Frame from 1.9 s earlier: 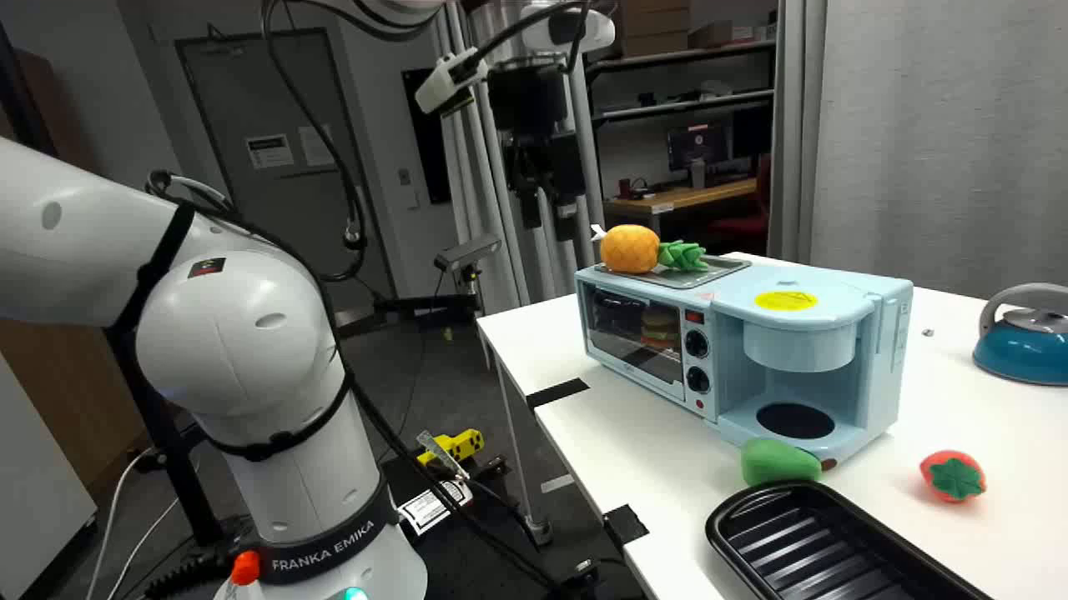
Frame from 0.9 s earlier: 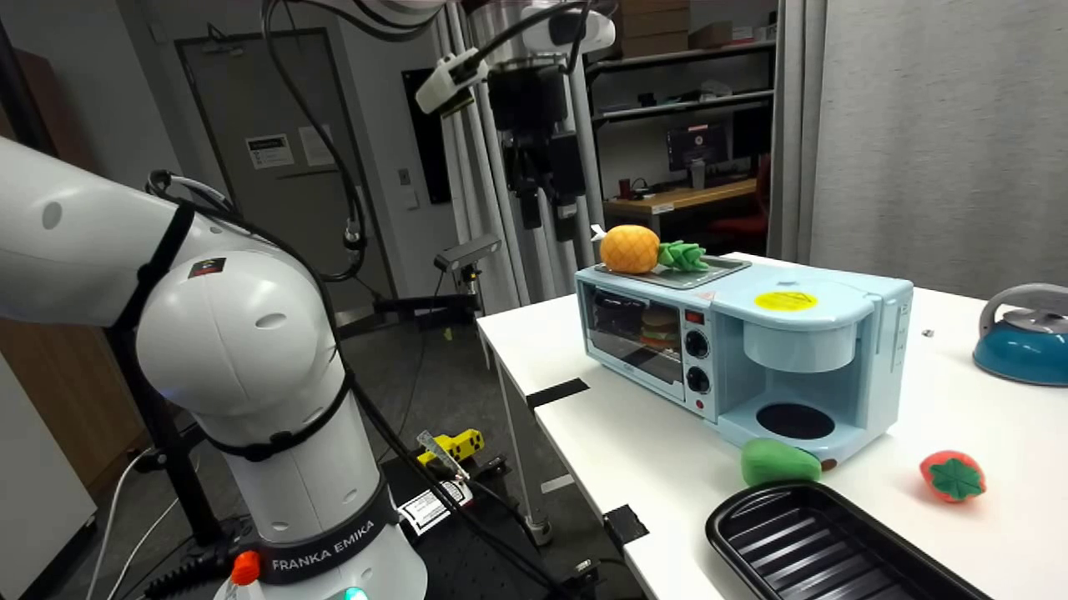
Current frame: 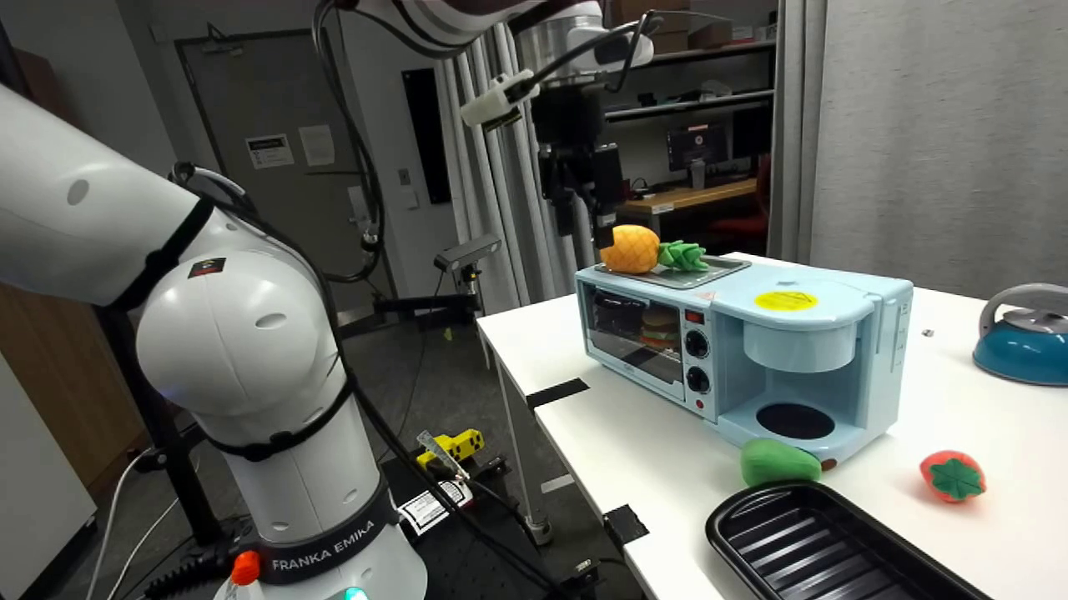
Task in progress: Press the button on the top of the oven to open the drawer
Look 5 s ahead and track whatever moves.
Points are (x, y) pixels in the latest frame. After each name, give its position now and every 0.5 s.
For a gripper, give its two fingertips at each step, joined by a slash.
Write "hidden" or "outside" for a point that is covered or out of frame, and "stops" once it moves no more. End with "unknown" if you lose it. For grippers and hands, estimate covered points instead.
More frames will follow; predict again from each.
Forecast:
gripper: (605, 245)/(569, 235) (650, 231)/(611, 223) (702, 226)/(659, 219) (752, 227)/(705, 220) (772, 234)/(725, 225) (779, 243)/(755, 238) (774, 248)/(773, 247) (775, 257)/(774, 257) (780, 266)/(779, 266) (787, 272)/(787, 272) (787, 280)/(786, 280)

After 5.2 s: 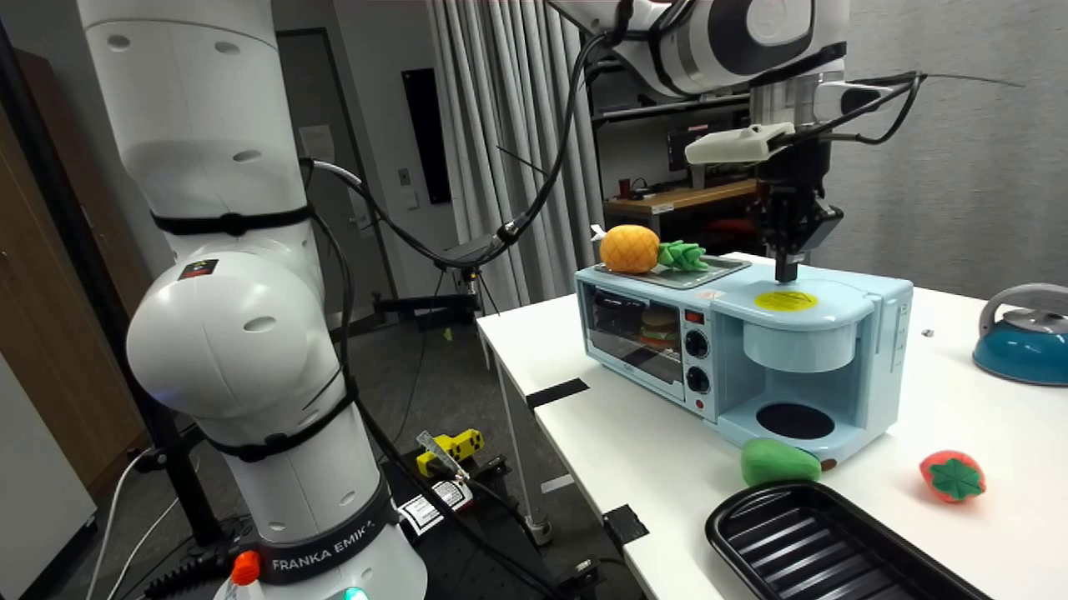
light blue round drawer: (801, 343) (803, 345) (834, 360) stops
gripper: (787, 280)/(787, 280) (787, 282)/(787, 281) (788, 283)/(787, 283) (787, 282)/(787, 282) (787, 270)/(786, 270) (781, 220)/(781, 220) (771, 204)/(750, 201) (786, 192)/(719, 186) (784, 191)/(706, 184) stops

